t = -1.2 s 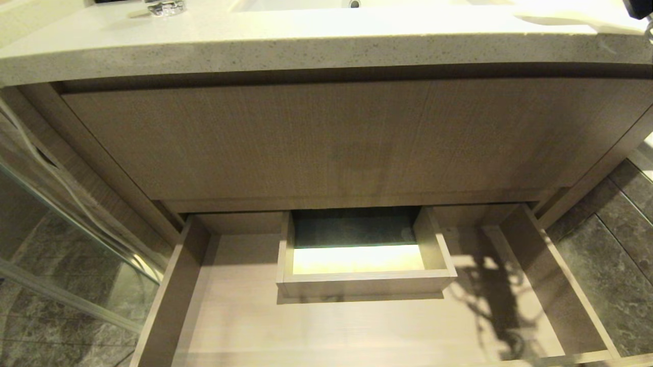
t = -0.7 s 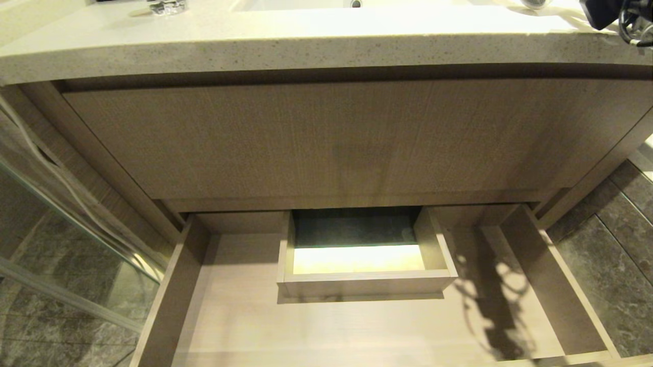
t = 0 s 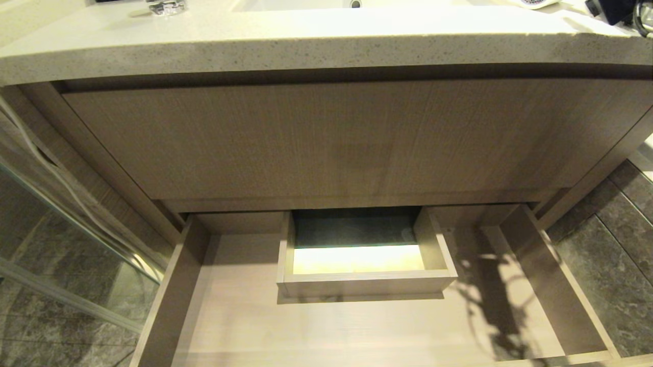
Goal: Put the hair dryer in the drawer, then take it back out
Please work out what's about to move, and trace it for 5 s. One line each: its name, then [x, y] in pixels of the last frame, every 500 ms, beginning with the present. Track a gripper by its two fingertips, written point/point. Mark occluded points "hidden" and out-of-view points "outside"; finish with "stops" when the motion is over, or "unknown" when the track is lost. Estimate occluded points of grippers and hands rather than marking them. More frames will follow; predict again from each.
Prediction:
light wooden drawer: [371, 298] [371, 298] [371, 298] [371, 298] [371, 298] [371, 298] [371, 298] [371, 298] [371, 298] [368, 280] [364, 259]
robot's right gripper: outside outside outside outside outside outside outside outside outside [619, 331]/[620, 330] [585, 270]/[586, 269]

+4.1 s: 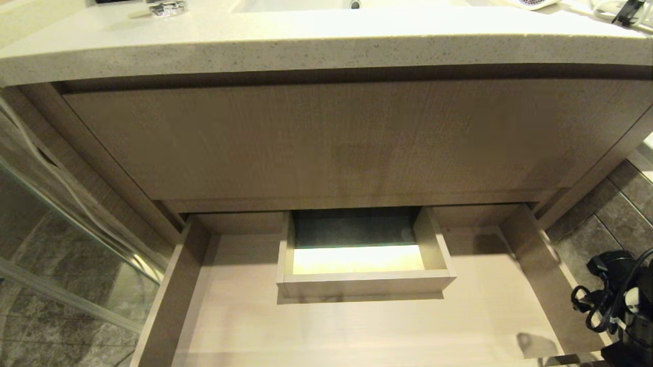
light wooden drawer: [371, 298] [368, 277] [364, 257] [360, 237] [362, 228] stops
robot's right gripper: outside [613, 320]/[614, 319] [584, 267]/[586, 266] [589, 252]/[590, 252] [593, 252]/[594, 251] [577, 246]/[578, 246] [621, 268]/[622, 267] outside outside outside outside

